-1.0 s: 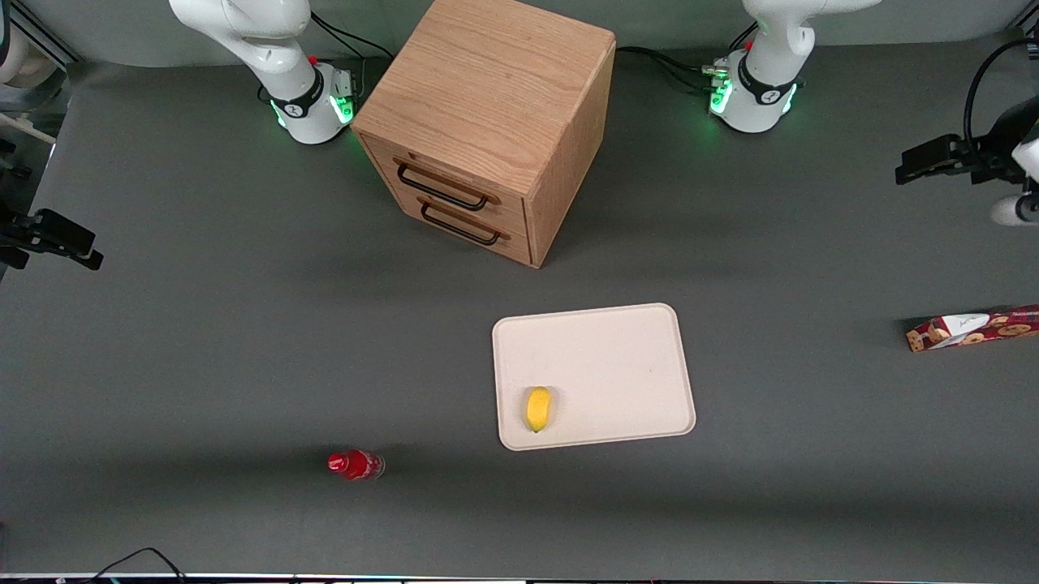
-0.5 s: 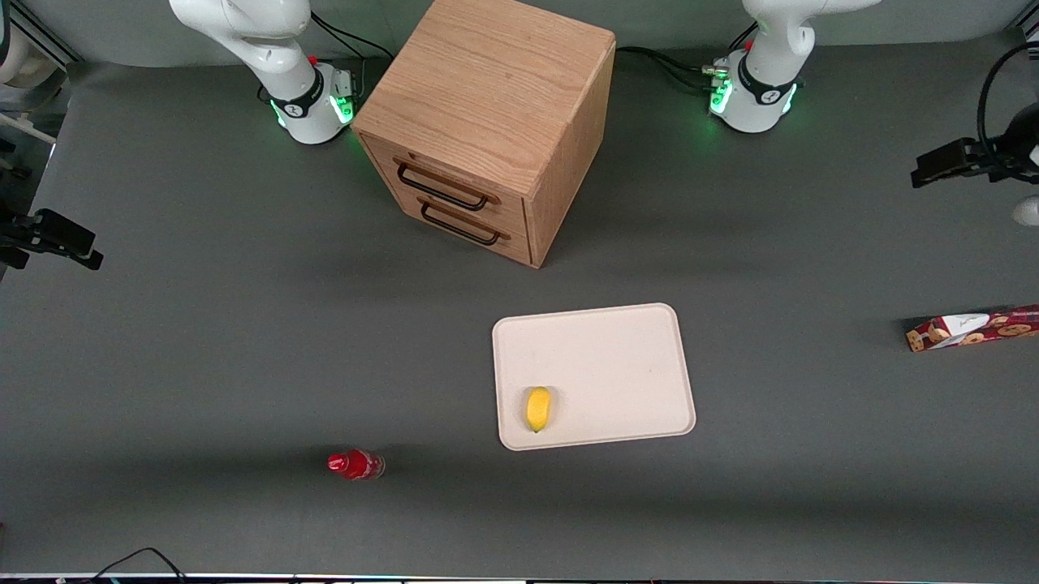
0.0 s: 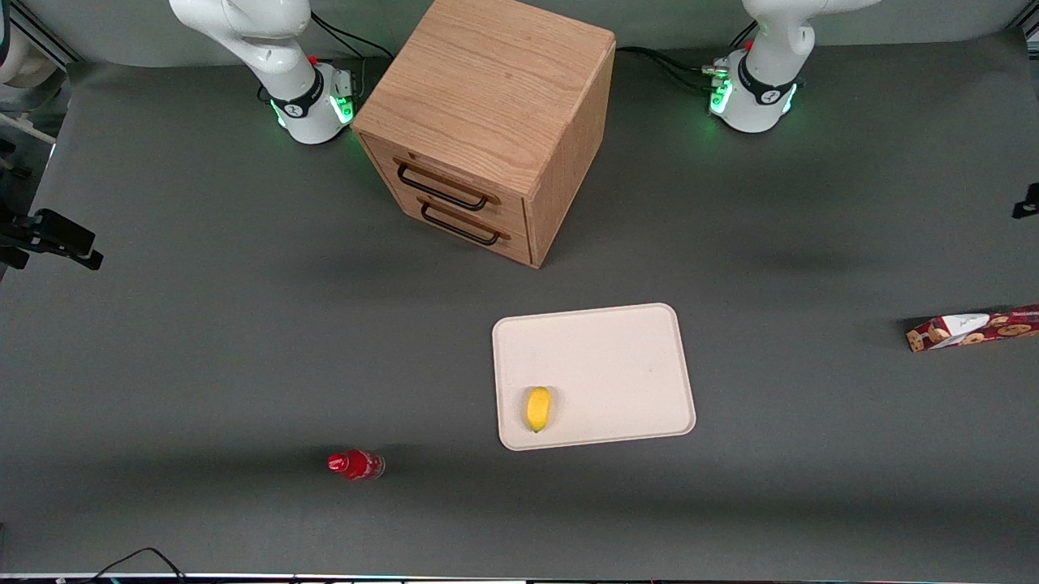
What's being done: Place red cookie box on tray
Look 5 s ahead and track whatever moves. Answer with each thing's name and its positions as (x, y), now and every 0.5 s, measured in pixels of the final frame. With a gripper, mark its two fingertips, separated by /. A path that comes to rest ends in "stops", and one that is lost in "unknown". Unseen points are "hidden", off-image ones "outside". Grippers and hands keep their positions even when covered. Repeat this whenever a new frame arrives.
red cookie box: (977, 328) (977, 328) (973, 329) (974, 328) (1010, 319) (984, 281) (793, 287) (690, 330) (666, 348) stops
gripper: (1014, 211)/outside (1014, 266)/outside (962, 298)/(992, 336) (956, 324)/(965, 334) (1000, 320)/(1004, 325) (983, 289)/(990, 292) (786, 310)/(793, 310) (687, 353)/(693, 352) (659, 370)/(680, 364) (694, 339)/(744, 326) (837, 247)/(902, 237)

